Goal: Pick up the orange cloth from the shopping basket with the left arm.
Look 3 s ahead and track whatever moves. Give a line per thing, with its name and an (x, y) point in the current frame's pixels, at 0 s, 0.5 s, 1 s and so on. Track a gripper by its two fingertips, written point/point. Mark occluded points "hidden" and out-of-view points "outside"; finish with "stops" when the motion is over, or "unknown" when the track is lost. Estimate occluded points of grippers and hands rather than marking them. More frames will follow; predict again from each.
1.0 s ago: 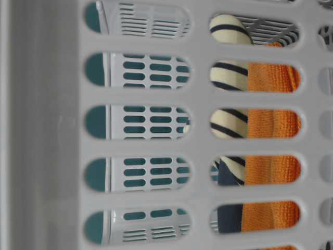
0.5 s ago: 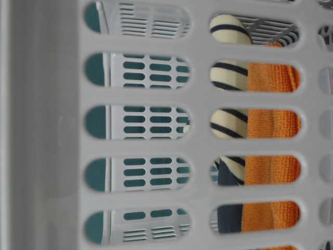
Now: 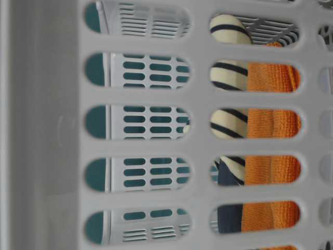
orange cloth: (276, 149) (276, 149) (276, 149) (277, 149) (278, 150) (227, 149) hidden
black robot gripper: outside outside (217, 144)/(217, 149) (297, 144)/(297, 150) (309, 145)/(308, 157) (249, 145)/(249, 153) outside

